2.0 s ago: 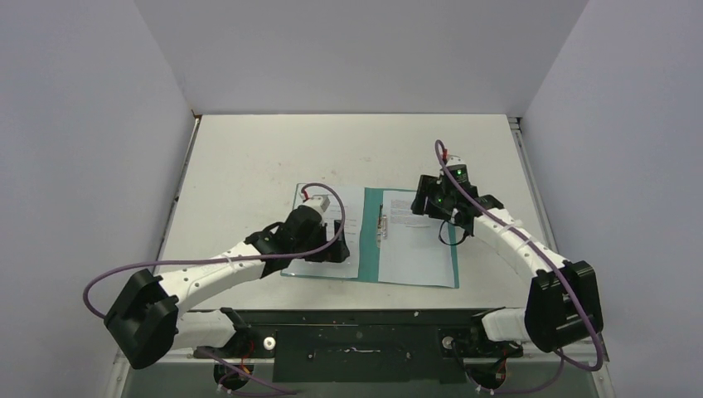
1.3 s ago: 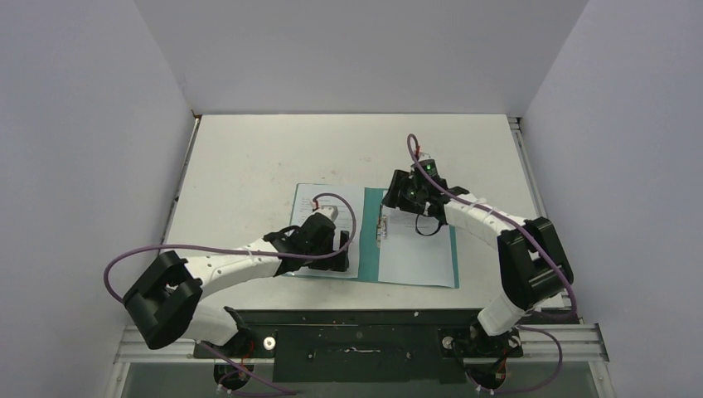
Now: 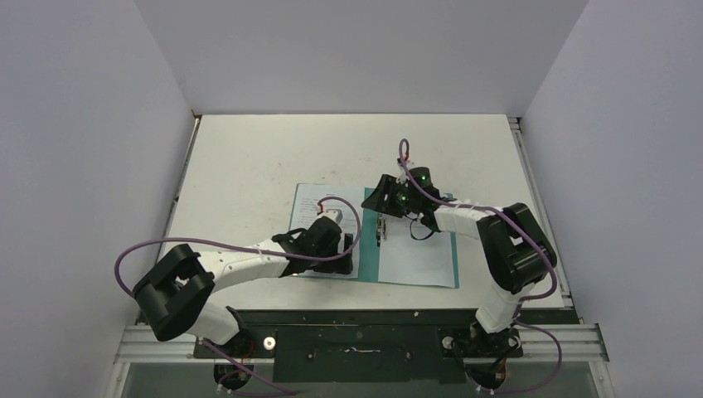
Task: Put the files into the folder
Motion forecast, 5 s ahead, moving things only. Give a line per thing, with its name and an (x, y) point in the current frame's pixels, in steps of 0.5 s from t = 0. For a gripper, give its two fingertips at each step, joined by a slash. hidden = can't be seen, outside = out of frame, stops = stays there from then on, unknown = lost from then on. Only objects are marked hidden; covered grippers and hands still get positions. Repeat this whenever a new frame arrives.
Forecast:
teal folder with papers: (372, 234) (372, 234) (372, 234) (372, 234) (372, 234) (373, 232) (373, 228) (372, 223) stops
robot's left gripper: (324, 264)/(351, 267) (325, 264)/(352, 267) (321, 259)/(349, 261) (303, 244)/(335, 244) (301, 245)/(332, 245) (302, 251)/(334, 252) (304, 256)/(336, 259) (306, 255)/(338, 260) stops
robot's right gripper: (363, 205)/(375, 208) (361, 206)/(372, 208) (368, 214)/(381, 213) (371, 273)/(376, 272) (385, 295)/(387, 295) (402, 285)/(404, 285) (419, 269)/(422, 269) (424, 251)/(426, 252) (417, 232)/(420, 232) (398, 205)/(401, 205) (372, 205)/(377, 204)

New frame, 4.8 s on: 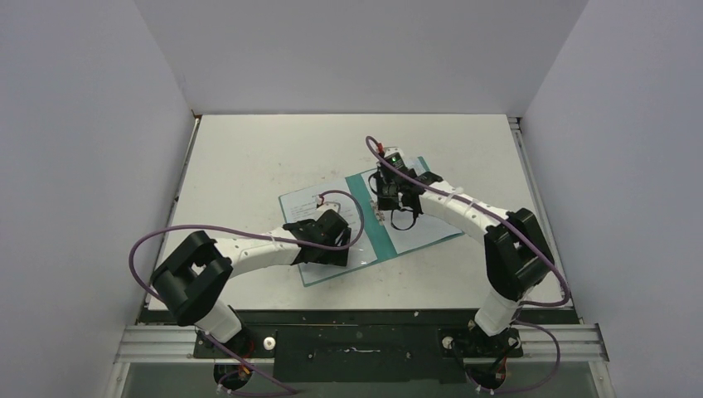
robot's right gripper: (379, 205)/(382, 204) (369, 204)/(373, 203) (370, 209)/(373, 208) (374, 211)/(377, 210) (379, 216)/(381, 215) (383, 222)/(385, 221) (384, 224)/(386, 223) (382, 224)/(384, 224) (379, 226)/(383, 225) (382, 234)/(387, 233) (376, 211)/(384, 210)

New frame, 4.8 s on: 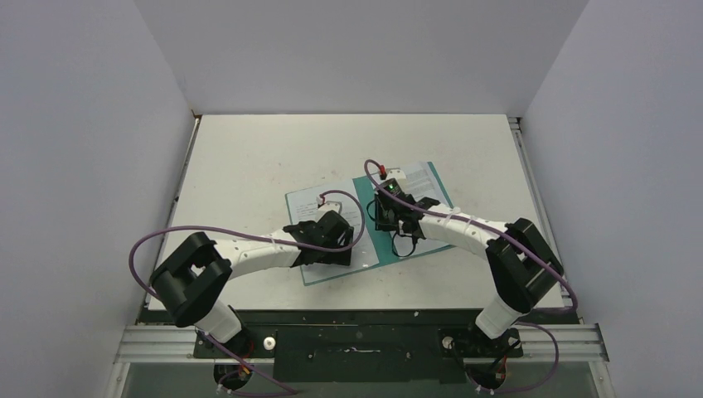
robot's left gripper: (314, 253)/(346, 257) (314, 252)/(346, 255) (310, 245)/(342, 247) (306, 247)/(338, 248) (302, 247)/(335, 247) (289, 250)/(320, 245) (293, 251)/(317, 242) (302, 256)/(320, 245) (320, 257)/(323, 253) (321, 256)/(321, 255) (311, 252)/(312, 251)
robot's right gripper: (378, 223)/(386, 222) (375, 205)/(383, 204) (377, 212)/(384, 211) (378, 212)/(383, 211) (379, 211)/(382, 211) (390, 212)/(393, 211) (399, 206)/(402, 206) (401, 204)/(404, 204) (401, 205)/(404, 205) (401, 214)/(404, 214) (384, 224)/(400, 222)

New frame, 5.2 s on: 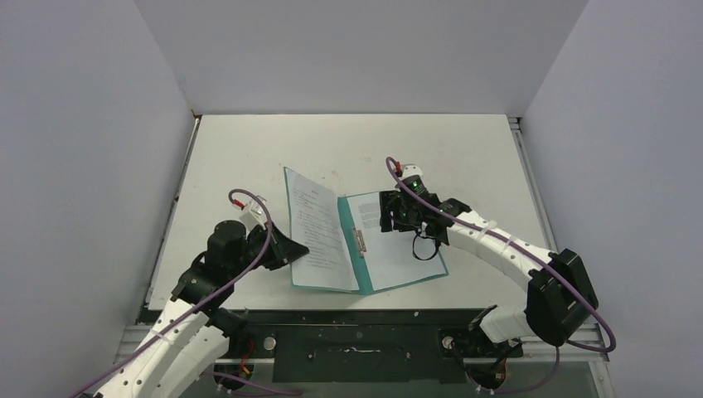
teal folder with papers: (362, 236) (350, 239) (344, 240) (345, 241) (351, 242) (353, 247) stops
robot's left gripper: (306, 248)/(307, 248) (297, 245)/(299, 245) (291, 242)/(292, 242) (296, 236)/(303, 236) (332, 233)/(350, 237) (359, 237)/(377, 241) (323, 227)/(350, 228) (288, 255)/(309, 247) (290, 254)/(297, 251) (301, 251)/(305, 250) (307, 249)/(310, 249)
robot's right gripper: (383, 222)/(406, 220) (389, 231)/(418, 228) (386, 244)/(414, 243) (375, 238)/(399, 239) (373, 243)/(396, 246) (400, 243)/(428, 250) (401, 239)/(429, 246) (383, 250)/(412, 255) (374, 248)/(401, 254) (369, 244)/(395, 251) (371, 244)/(396, 250)

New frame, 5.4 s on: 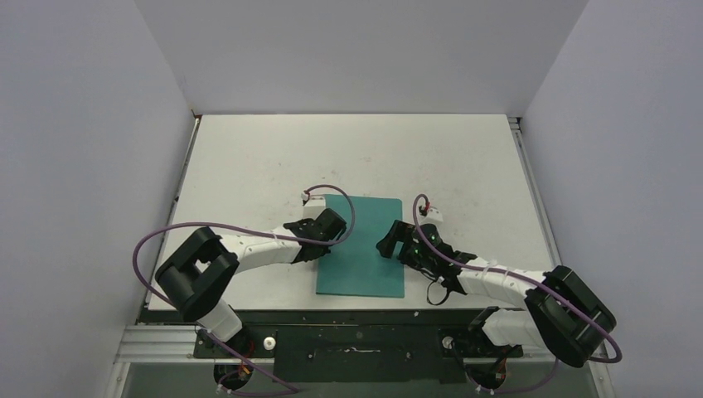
teal folder with papers: (361, 246) (371, 250) (371, 250) (371, 250) (371, 245) (371, 233) (370, 221) (371, 212) stops
robot's left gripper: (315, 246)/(317, 246) (323, 248)/(326, 248) (317, 238)/(326, 238) (308, 241)/(331, 241) (302, 243)/(332, 243) (298, 242)/(330, 241) (297, 243)/(328, 242) (298, 243)/(329, 243) (297, 241)/(328, 241) (292, 223)/(324, 229) (281, 218)/(313, 229)
robot's right gripper: (377, 245)/(403, 252) (386, 246)/(415, 251) (382, 256)/(409, 255) (366, 307)/(371, 305) (368, 308)/(371, 307) (367, 294)/(369, 293) (360, 271)/(362, 271) (366, 255)/(369, 255) (365, 245)/(386, 243) (378, 222)/(411, 218) (404, 215)/(439, 214)

